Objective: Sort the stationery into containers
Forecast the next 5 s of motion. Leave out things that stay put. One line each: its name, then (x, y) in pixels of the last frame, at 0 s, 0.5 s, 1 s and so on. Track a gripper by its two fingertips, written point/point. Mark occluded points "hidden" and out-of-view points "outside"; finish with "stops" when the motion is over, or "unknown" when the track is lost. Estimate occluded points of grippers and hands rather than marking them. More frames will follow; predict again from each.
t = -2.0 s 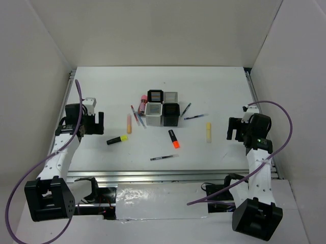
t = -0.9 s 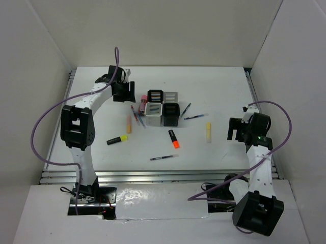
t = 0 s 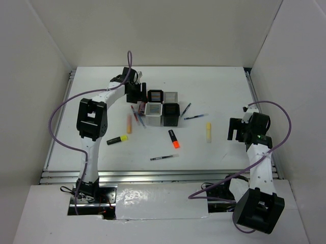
pink-capped tube: (143, 105) (138, 104) (136, 104) (135, 103) (130, 96) (131, 78) (143, 83) (152, 81) (165, 86) (171, 86) (172, 88)
robot's left gripper: (137, 103)/(147, 102) (133, 103)/(141, 102) (133, 102)/(139, 100) (132, 102)/(138, 100) (129, 93)/(135, 91) (129, 71)/(136, 73) (142, 74)/(149, 78) (150, 73)/(158, 77) (164, 81)/(171, 85) (169, 79)/(176, 83) (170, 80)/(177, 84)

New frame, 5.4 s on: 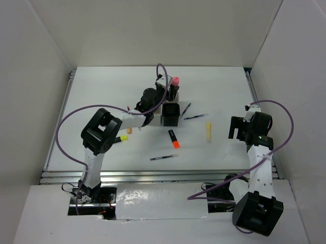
pink-capped tube: (173, 89) (173, 90) (172, 92) (171, 98) (172, 101) stops
black highlighter with yellow cap: (117, 140) (117, 140) (117, 140) (117, 140) (117, 140) (117, 140) (117, 140) (117, 140) (121, 128) (125, 116) (136, 102)
robot's left gripper: (171, 82)/(178, 86) (171, 84)/(178, 87) (171, 84)/(177, 88) (166, 78)/(177, 83) (130, 56)/(142, 59) (101, 114)/(107, 118) (113, 127)/(118, 135) (120, 132)/(123, 140) (121, 134)/(122, 138) (122, 125)/(124, 129) (139, 95)/(141, 99)

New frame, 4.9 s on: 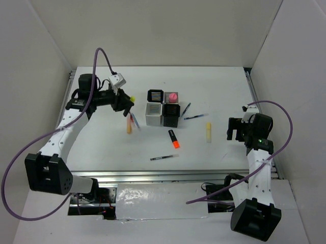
black highlighter with yellow cap: (129, 106) (148, 96) (152, 99) (153, 109) (154, 112) stops
robot's left gripper: (132, 100)/(135, 103) (151, 87)/(153, 89) (152, 94)/(155, 97) (151, 94)/(156, 100) (127, 82)/(135, 88) (107, 92)/(122, 96) (103, 99)/(118, 100) (103, 99)/(118, 100) (104, 100)/(119, 102) (103, 101)/(117, 102) (108, 101)/(121, 109)
robot's right gripper: (228, 132)/(245, 132) (228, 132)/(245, 132) (223, 132)/(240, 130) (212, 136)/(228, 128) (195, 144)/(201, 133) (179, 139)/(190, 134) (172, 141)/(185, 139) (169, 144)/(179, 141) (171, 144)/(180, 142) (175, 144)/(179, 142) (173, 148)/(177, 146)

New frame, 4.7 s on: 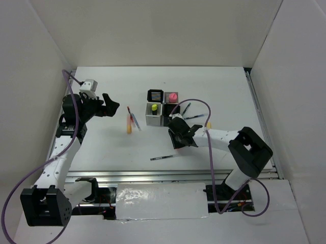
black highlighter with orange cap: (174, 139) (169, 140) (164, 143) (163, 141) (166, 137) (167, 133) (167, 131) (168, 130) (168, 130) (164, 136) (157, 142)
robot's left gripper: (104, 101)/(118, 103) (115, 104)/(125, 117) (147, 135)/(144, 147) (158, 141)/(155, 150) (167, 148)/(162, 156) (172, 143)/(168, 150) (172, 136)/(169, 142) (173, 134)/(171, 138) (172, 133)/(171, 136) (169, 140)/(167, 143) (160, 142)/(160, 145)
robot's right gripper: (175, 145)/(179, 144) (171, 146)/(175, 145) (166, 148)/(169, 147) (165, 146)/(168, 146) (166, 141)/(170, 142) (165, 136)/(170, 137) (166, 135)/(170, 136) (167, 134)/(171, 135) (167, 133)/(171, 134) (163, 131)/(177, 135) (193, 98)/(205, 103)

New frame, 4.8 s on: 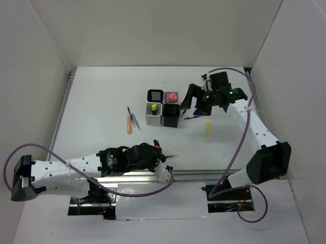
black highlighter with orange cap: (158, 148) (155, 128) (151, 108) (155, 107) (152, 114) stops
pale yellow highlighter: (208, 133) (208, 133) (208, 133) (208, 133) (208, 133) (209, 133) (209, 133) (201, 127) (187, 118) (176, 118) (171, 118)
robot's left gripper: (161, 149)/(160, 152) (139, 94)/(141, 96) (150, 97)/(152, 98) (156, 97)/(158, 99) (155, 96)/(160, 101) (140, 83)/(146, 87) (133, 87)/(140, 91) (137, 92)/(142, 95) (155, 101)/(159, 103) (162, 108)/(166, 110) (164, 111)/(168, 113)
robot's right gripper: (180, 108)/(193, 113) (204, 103)/(217, 106) (206, 110)/(219, 113) (210, 115)/(221, 118) (210, 123)/(221, 126) (206, 129)/(217, 130) (207, 130)/(211, 130) (207, 119)/(211, 119) (181, 118)/(184, 115) (172, 118)/(174, 115) (169, 117)/(172, 114)

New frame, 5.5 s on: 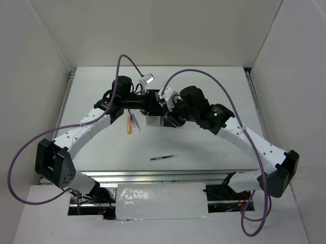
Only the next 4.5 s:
pale yellow highlighter: (169, 117) (162, 103) (153, 89) (151, 95) stops
pale orange highlighter: (129, 124) (129, 124) (129, 124) (129, 124) (129, 124) (129, 124) (129, 124) (129, 124) (126, 120) (122, 114)
robot's left gripper: (165, 113)/(168, 113) (162, 109)/(164, 109) (149, 77)/(152, 79) (149, 86)/(152, 87) (141, 91)/(147, 93) (121, 123)/(129, 125) (125, 121)/(130, 122) (126, 119)/(130, 119) (125, 120)/(128, 120) (124, 113)/(126, 112)
robot's right gripper: (167, 119)/(169, 115) (164, 122)/(173, 108) (189, 106)/(204, 99) (197, 108)/(212, 104) (197, 109)/(211, 105) (196, 110)/(211, 105) (196, 111)/(211, 106) (196, 111)/(211, 107) (196, 111)/(211, 107) (184, 121)/(194, 106)

